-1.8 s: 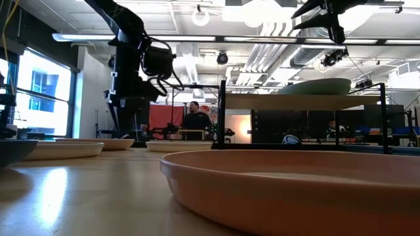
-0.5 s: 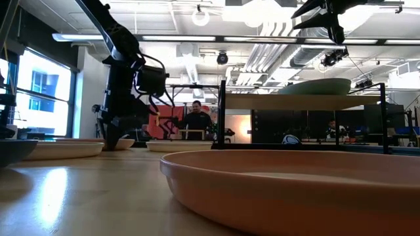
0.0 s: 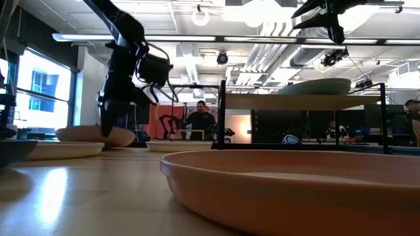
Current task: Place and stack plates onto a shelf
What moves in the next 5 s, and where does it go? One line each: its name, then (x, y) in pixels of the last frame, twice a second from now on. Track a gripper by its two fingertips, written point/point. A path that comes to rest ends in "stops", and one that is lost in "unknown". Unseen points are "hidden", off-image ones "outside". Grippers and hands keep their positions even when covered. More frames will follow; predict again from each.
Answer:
pink plate: (95, 136) (112, 103) (149, 59) (162, 55) (175, 51) (188, 46) (199, 37) (208, 33) (215, 39) (230, 46) (258, 48)
robot's left gripper: (106, 135)/(106, 135) (115, 94)/(115, 94) (132, 50)/(132, 50) (130, 32)/(130, 32) (132, 41)/(132, 41) (142, 42)/(142, 43) (153, 38)/(152, 38) (161, 34)/(160, 35) (169, 41)/(162, 44) (171, 29)/(165, 33) (169, 25)/(164, 29)
robot's right gripper: (290, 18)/(292, 26) (290, 18)/(292, 26) outside/(274, 4) (249, 8)/(251, 17) (241, 28)/(245, 37) (247, 51)/(251, 59) (246, 51)/(250, 58) (248, 55)/(249, 56) (252, 60)/(252, 60) (268, 73)/(268, 73) (288, 60)/(288, 60)

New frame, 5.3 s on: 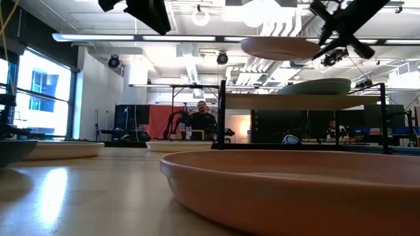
pink plate: (280, 49) (300, 64) (309, 71) (316, 77) (314, 80) (309, 82) stops
robot's left gripper: (170, 31)/(166, 34) (170, 38)/(167, 41) (170, 38)/(167, 41) (170, 38)/(167, 41) (171, 40)/(168, 42) (171, 40)/(168, 42) (154, 48)/(152, 49) (122, 61)/(120, 60) (82, 84)/(76, 83) (58, 106)/(44, 105) (48, 124)/(31, 124)
robot's right gripper: (309, 58)/(309, 58) (331, 68)/(331, 68) (342, 74)/(342, 74) (345, 75)/(345, 75) (337, 70)/(344, 74) (336, 70)/(343, 74) (311, 35)/(315, 42) (290, 25)/(294, 34) (270, 19)/(275, 30) (259, 20)/(265, 32) (261, 18)/(266, 31)

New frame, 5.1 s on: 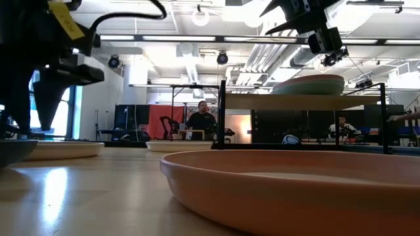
black plate: (10, 152) (11, 150) (11, 148) (12, 145) (16, 137) (19, 128) (43, 86) (78, 47) (109, 16) (124, 15) (138, 14)
robot's left gripper: (44, 130)/(27, 131) (28, 147)/(9, 148) (27, 154)/(7, 156) (24, 160)/(9, 162) (11, 152)/(11, 152) (49, 120)/(49, 120) (86, 86)/(86, 86) (113, 51)/(113, 51) (129, 41)/(129, 41) (125, 34)/(125, 34) (126, 34)/(126, 34)
robot's right gripper: (261, 18)/(267, 31) (262, 18)/(267, 30) (260, 18)/(265, 31) (258, 17)/(263, 29) (258, 17)/(263, 29) (257, 18)/(262, 31) (258, 18)/(262, 31) (257, 21)/(260, 33) (252, 31)/(255, 41) (250, 35)/(253, 44) (240, 3)/(240, 14)

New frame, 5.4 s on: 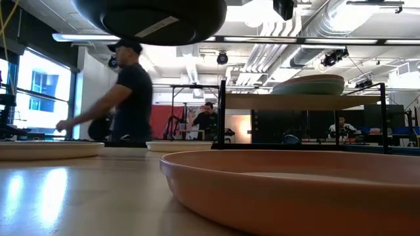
black plate: (150, 13) (152, 24) (159, 38) (186, 37) (196, 42) (206, 46) (222, 54) (257, 74) (268, 58) (282, 51) (294, 59)
robot's left gripper: (131, 39)/(131, 39) (137, 45)/(137, 45) (142, 50)/(142, 50) (161, 50)/(161, 50) (172, 46)/(172, 46) (173, 50)/(175, 48) (181, 45)/(186, 37) (179, 39)/(184, 31) (182, 45)/(184, 39) (180, 57)/(182, 54) (171, 65)/(172, 62)
robot's right gripper: outside (234, 27)/(238, 36) (225, 34)/(229, 44) (225, 38)/(230, 47) (229, 44)/(232, 48) (232, 48)/(232, 49) (244, 60)/(244, 60) (271, 67)/(271, 67) (285, 53)/(285, 53) (303, 52)/(303, 52) (320, 63)/(320, 63)

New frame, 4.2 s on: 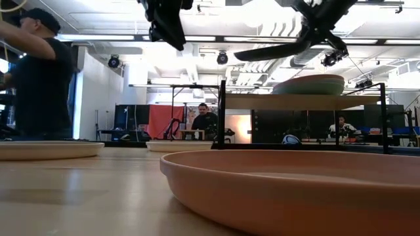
black plate: (272, 51) (289, 51) (297, 65) (303, 70) (308, 75) (307, 74) (306, 74) (305, 74) (304, 79) stops
robot's left gripper: (182, 51)/(184, 46) (177, 61)/(178, 58) (172, 65)/(172, 63) (172, 65)/(172, 63) (172, 65)/(172, 63) (172, 65)/(172, 63) (172, 65)/(172, 62) (172, 65)/(172, 63) (172, 65)/(172, 63) (174, 64)/(175, 61) (174, 64)/(177, 61)
robot's right gripper: (293, 52)/(293, 52) (310, 53)/(310, 53) (323, 68)/(323, 68) (335, 76)/(335, 76) (334, 77)/(335, 78) (328, 72)/(335, 76) (329, 64)/(336, 68) (328, 58)/(335, 64) (324, 53)/(330, 59) (290, 3)/(291, 11) (261, 13)/(263, 18)

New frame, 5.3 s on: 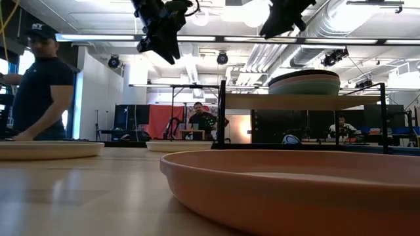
pink plate: (304, 83) (304, 83) (304, 83) (310, 83) (315, 84) stops
black plate: (304, 79) (304, 79) (304, 79) (309, 79) (314, 80) stops
green plate: (304, 89) (304, 89) (304, 89) (309, 89) (314, 90) stops
cream plate: (180, 146) (180, 146) (180, 146) (180, 146) (180, 146) (180, 146) (180, 146) (180, 146) (180, 146) (176, 146) (165, 143)
robot's left gripper: (174, 64)/(178, 60) (173, 64)/(178, 60) (173, 64)/(178, 60) (173, 64)/(178, 60) (173, 64)/(178, 60) (160, 84)/(164, 82) (163, 110)/(164, 110) (166, 127)/(166, 128) (164, 144)/(164, 146) (162, 150)/(161, 152) (164, 140)/(164, 140)
robot's right gripper: (260, 35)/(264, 38) (251, 54)/(256, 57) (259, 79)/(265, 81) (272, 83)/(278, 84) (279, 80)/(285, 81) (254, 25)/(257, 32) outside outside outside outside outside

